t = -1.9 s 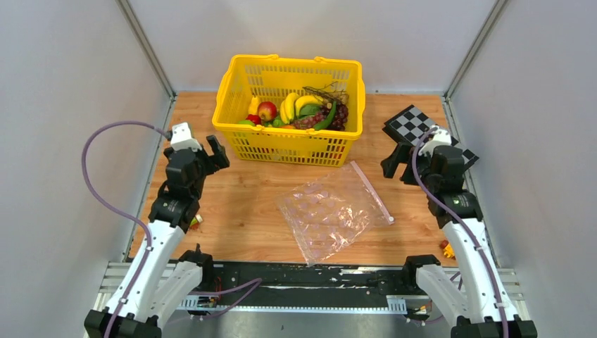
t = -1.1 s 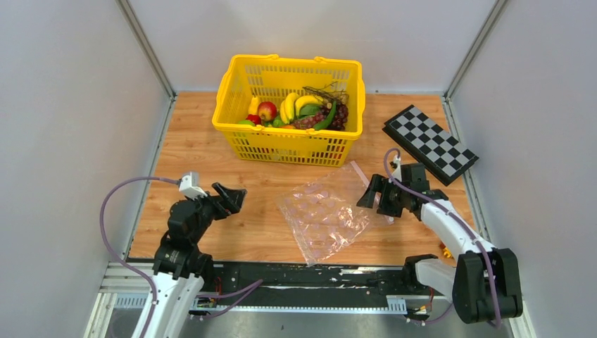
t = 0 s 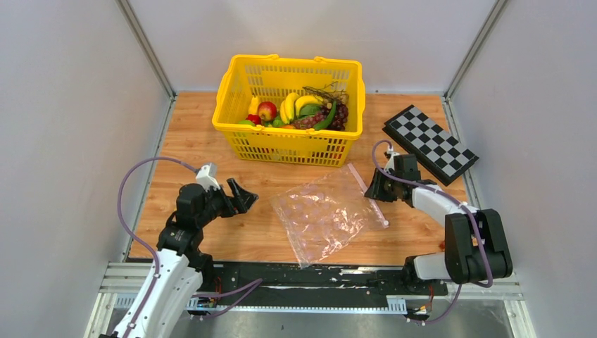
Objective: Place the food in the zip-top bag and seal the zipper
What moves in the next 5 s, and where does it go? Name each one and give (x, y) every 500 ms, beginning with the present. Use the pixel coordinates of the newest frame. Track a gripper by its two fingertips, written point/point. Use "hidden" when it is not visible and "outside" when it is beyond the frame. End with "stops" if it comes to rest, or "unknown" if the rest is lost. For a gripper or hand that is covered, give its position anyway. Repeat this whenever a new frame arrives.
clear zip-top bag: (327, 214) (319, 212) (311, 217) (294, 232) (286, 239) (283, 239) (281, 236) (278, 227) (278, 224) (286, 222) (314, 215)
robot's left gripper: (237, 199)/(256, 195) (247, 201)/(265, 200) (275, 202)/(293, 206) (295, 192)/(312, 196) (294, 196)/(312, 199) (297, 198)/(310, 200) (303, 199)/(303, 199) (303, 196)/(303, 196) (303, 195)/(303, 195) (303, 193)/(303, 193) (355, 167)/(355, 167)
robot's right gripper: (365, 194)/(372, 195) (360, 198)/(361, 198) (342, 204)/(343, 203) (323, 217)/(324, 216) (315, 219)/(316, 218) (309, 221)/(310, 220) (307, 219)/(308, 217) (317, 206)/(330, 198) (305, 218)/(317, 211) (320, 207)/(321, 206) (389, 185)/(390, 184)

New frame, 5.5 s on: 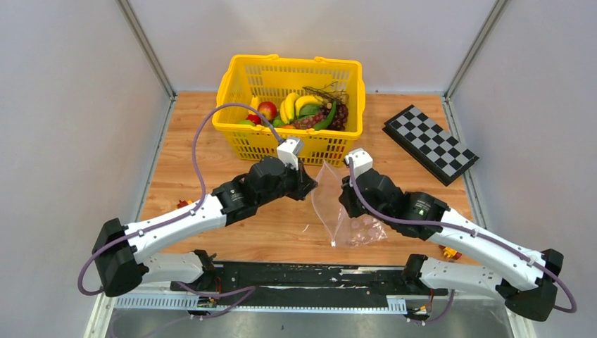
clear zip-top bag: (343, 209) (347, 201) (350, 200) (352, 199) (354, 199) (356, 198) (358, 198) (361, 198) stops
yellow plastic basket: (289, 108) (289, 108) (287, 112) (285, 117) (282, 121) (279, 126) (277, 130) (274, 134) (272, 139) stops
yellow banana bunch: (288, 107) (288, 107) (286, 110) (283, 113) (280, 116) (278, 119) (275, 123) (272, 126) (269, 129) (266, 132) (263, 136)
single yellow banana: (307, 102) (307, 102) (305, 104) (303, 108) (301, 111) (299, 114) (296, 117) (294, 120) (292, 123) (290, 127) (287, 133)
robot's left gripper: (316, 182)/(316, 182) (297, 175)/(317, 183) (268, 101)/(295, 109) (267, 118)/(292, 121) (246, 147)/(271, 151) (251, 141)/(276, 146) (261, 141)/(281, 146) (262, 143)/(272, 144) (248, 131)/(259, 132) (256, 146)/(266, 149) (253, 165)/(271, 171)
robot's right gripper: (341, 197)/(343, 197) (337, 191)/(338, 191) (334, 194)/(335, 193) (340, 193)/(342, 193) (353, 192)/(355, 192) (363, 190)/(364, 190) (359, 192)/(361, 192) (359, 192)/(361, 192) (359, 192)/(361, 192) (356, 195)/(358, 195) (355, 195)/(357, 195)

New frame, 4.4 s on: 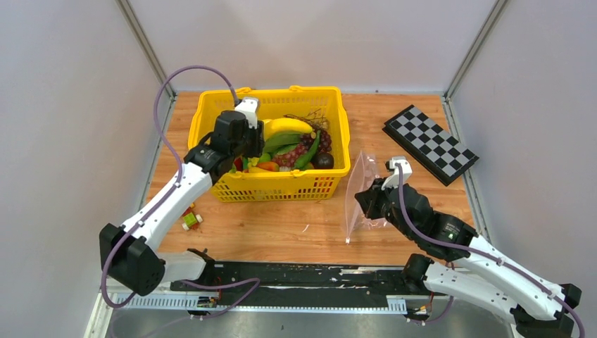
yellow banana bunch: (267, 132) (264, 135) (261, 139) (258, 143) (255, 146) (263, 147) (264, 148) (267, 145) (262, 135) (264, 131) (299, 159)
single yellow banana: (290, 126) (288, 132) (285, 139) (283, 145) (281, 152) (279, 152) (279, 152) (278, 153) (275, 154) (270, 154) (270, 154)
robot's left gripper: (253, 142)/(264, 144) (254, 165)/(271, 170) (255, 164)/(259, 166) (248, 153)/(250, 154) (244, 144)/(245, 145) (234, 140)/(253, 142) (235, 147)/(259, 151) (248, 160)/(264, 164) (236, 147)/(254, 151) (243, 144)/(260, 149) (292, 183)/(304, 198)

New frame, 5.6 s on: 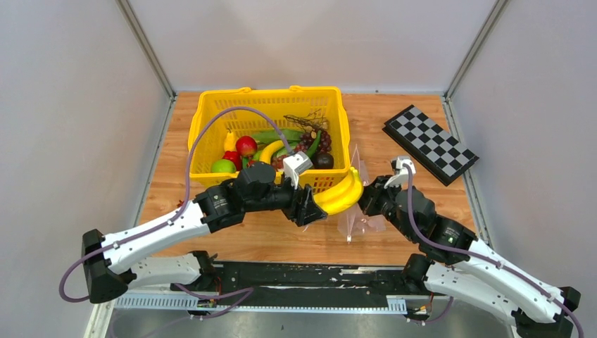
clear zip-top bag: (360, 200) (363, 199) (365, 198) (366, 198) (367, 197) (368, 197) (370, 198) (369, 198) (367, 199) (363, 201) (353, 213)
yellow banana bunch: (340, 193) (341, 187) (344, 181) (348, 176) (350, 175) (349, 179) (343, 186) (336, 185) (333, 177) (339, 178) (351, 181)
robot's left gripper: (315, 202)/(326, 215) (314, 203)/(330, 217) (304, 188)/(322, 202) (314, 187)/(332, 201) (313, 187)/(331, 200) (310, 190)/(327, 204) (307, 194)/(324, 208) (287, 183)/(305, 194) (287, 156)/(304, 163) (339, 190)/(344, 206) (353, 189)/(356, 208)
robot's right gripper: (353, 189)/(355, 188) (356, 190)/(358, 190) (359, 187)/(361, 187) (357, 188)/(359, 188) (357, 189)/(360, 188) (358, 188)/(360, 187) (361, 189)/(363, 189) (363, 190)/(365, 190) (361, 190)/(363, 190) (351, 191)/(353, 190) (342, 197)/(343, 196)

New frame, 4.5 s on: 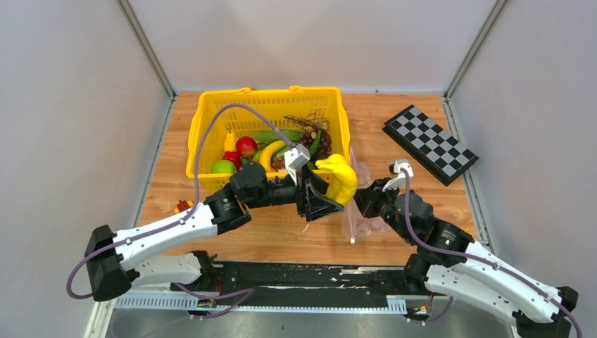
clear zip-top bag: (364, 201) (353, 213) (354, 217) (355, 226) (358, 234) (361, 234) (374, 224) (388, 213) (382, 211) (368, 212) (358, 214)
yellow banana bunch: (339, 178) (351, 181) (354, 184) (354, 186) (358, 190) (361, 190) (359, 187) (357, 185) (346, 187) (332, 191) (331, 195)
robot's left gripper: (337, 189)/(343, 204) (353, 189)/(355, 207) (360, 191)/(361, 210) (366, 192)/(365, 212) (366, 195)/(365, 216) (363, 192)/(365, 213) (361, 193)/(364, 214) (372, 190)/(375, 210) (369, 191)/(371, 212) (333, 195)/(343, 212) (320, 198)/(331, 214)
robot's right gripper: (351, 191)/(353, 190) (342, 197)/(343, 196) (352, 203)/(354, 202) (354, 213)/(355, 212) (357, 216)/(358, 214) (363, 216)/(365, 215) (378, 205)/(380, 204) (379, 196)/(380, 195) (376, 197)/(378, 196) (366, 196)/(368, 195) (355, 200)/(357, 199)

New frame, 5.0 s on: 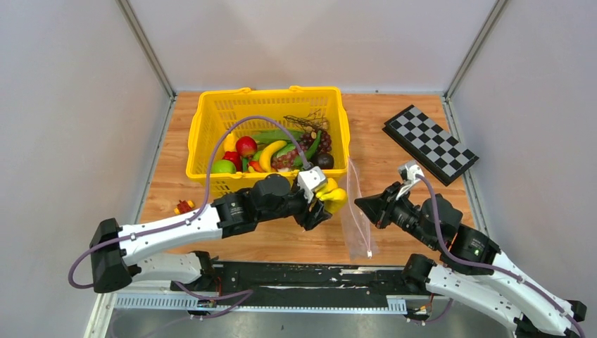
clear zip-top bag: (358, 214) (359, 216) (362, 220) (366, 225) (370, 230) (370, 228) (368, 235) (366, 241) (362, 233) (355, 220) (353, 218)
yellow banana bunch: (330, 195) (338, 191) (343, 191) (348, 198) (353, 204) (362, 197) (364, 193) (358, 193) (348, 195) (334, 195) (327, 198)
robot's left gripper: (320, 198)/(331, 214) (347, 182)/(353, 204) (362, 181)/(365, 205) (372, 192)/(372, 216) (373, 195)/(372, 220) (369, 187)/(372, 211) (363, 184)/(368, 206) (359, 188)/(364, 209) (337, 191)/(345, 210) (313, 191)/(323, 207) (311, 197)/(321, 214)
robot's right gripper: (355, 200)/(357, 199) (356, 201)/(358, 200) (362, 206)/(363, 204) (367, 209)/(369, 207) (370, 211)/(371, 209) (370, 210)/(371, 208) (372, 211)/(373, 209) (373, 209)/(374, 207) (359, 208)/(360, 207) (353, 208)/(355, 207) (347, 205)/(348, 204)

